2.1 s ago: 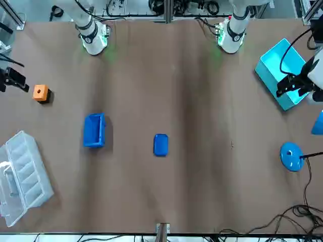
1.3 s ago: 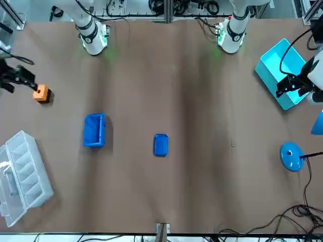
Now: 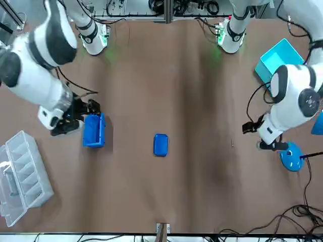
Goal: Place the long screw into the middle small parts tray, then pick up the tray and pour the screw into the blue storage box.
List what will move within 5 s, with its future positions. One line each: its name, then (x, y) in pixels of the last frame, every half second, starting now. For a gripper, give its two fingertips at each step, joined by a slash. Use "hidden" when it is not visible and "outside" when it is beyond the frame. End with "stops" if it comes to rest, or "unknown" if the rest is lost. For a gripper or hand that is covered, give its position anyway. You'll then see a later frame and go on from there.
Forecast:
left gripper: (99, 115)/(100, 111) (113, 125)/(113, 120) (106, 120)/(107, 116) (97, 116)/(98, 112) (95, 116)/(97, 112) (97, 117)/(98, 113) (99, 117)/(100, 113) (99, 117)/(100, 113) (90, 115)/(91, 111) (79, 111)/(80, 107) (71, 108)/(72, 104)
right gripper: (243, 130)/(244, 134) (232, 138)/(234, 141) (229, 139)/(230, 142) (227, 140)/(229, 143) (226, 141)/(229, 144) (226, 142)/(229, 145) (226, 142)/(229, 145) (227, 142)/(230, 145) (229, 143)/(231, 145) stops

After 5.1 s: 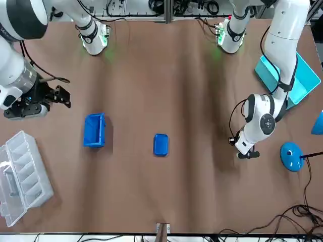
long screw: (232, 144) (234, 146) (219, 140) (195, 133) (175, 132) (164, 138) (160, 144) (159, 145) stops
left gripper: (69, 108)/(70, 104) (70, 107)/(71, 103) (73, 107)/(74, 103) (78, 110)/(79, 106) (91, 118)/(93, 113) (105, 128)/(106, 124) (113, 136)/(114, 132) (124, 139)/(124, 135) (138, 141)/(138, 136) (152, 143)/(152, 138) (155, 144)/(156, 139)
right gripper: (231, 144)/(232, 145) (233, 146)/(234, 147) (219, 140)/(220, 142) (194, 133)/(196, 134) (175, 132)/(176, 133) (164, 137)/(165, 139) (159, 143)/(161, 144) (166, 140)/(168, 142) (178, 134)/(180, 137) (191, 128)/(192, 132) (230, 119)/(232, 123)

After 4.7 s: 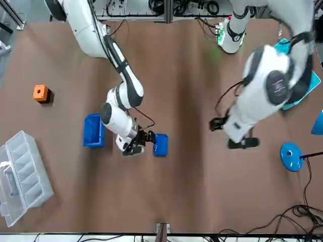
right gripper: (210, 128)/(212, 132) (244, 113)/(245, 118) (268, 98)/(269, 103) (273, 89)/(275, 94) stops

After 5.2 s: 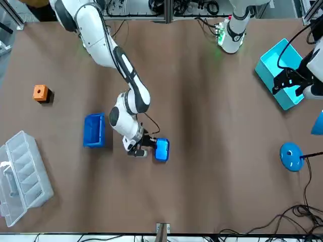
long screw: (158, 150) (147, 153) (124, 149) (103, 141) (94, 135) (86, 130) hidden hidden hidden hidden hidden
small blue parts tray: (162, 150) (150, 153) (127, 148) (107, 140) (97, 134) (88, 129) (85, 127) (82, 127) (81, 127) (82, 129) (83, 130)
left gripper: (156, 147)/(155, 146) (145, 149)/(144, 148) (122, 146)/(120, 145) (101, 139)/(99, 138) (92, 133)/(90, 133) (83, 128)/(81, 128) (80, 127)/(78, 127) (78, 126)/(77, 127) (77, 126)/(76, 127) (78, 128)/(77, 129) (80, 129)/(79, 130)

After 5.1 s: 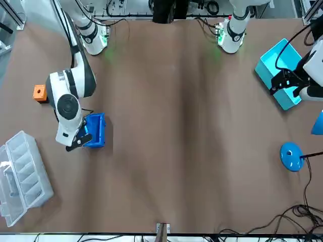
small blue parts tray: (83, 131) hidden hidden hidden hidden hidden (98, 123) (120, 122) (148, 131) (165, 133) (168, 137)
left gripper: (80, 129)/(79, 130) (82, 128)/(81, 129) (85, 126)/(84, 127) (87, 125)/(86, 126) (89, 124)/(88, 124) (92, 123)/(91, 123) (94, 122)/(93, 122) (116, 118)/(114, 118) (144, 127)/(142, 127) (161, 130)/(160, 129) (166, 134)/(164, 134)

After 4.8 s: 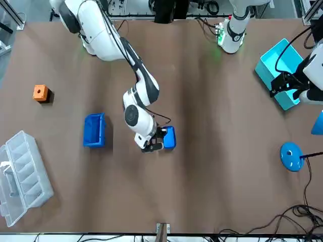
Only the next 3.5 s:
left gripper: (166, 134)/(165, 134) (166, 134)/(164, 135) (162, 139)/(162, 136) (143, 145)/(144, 140) (100, 136)/(101, 132) (48, 115)/(49, 110) (25, 98)/(27, 93) (25, 95)/(26, 90)

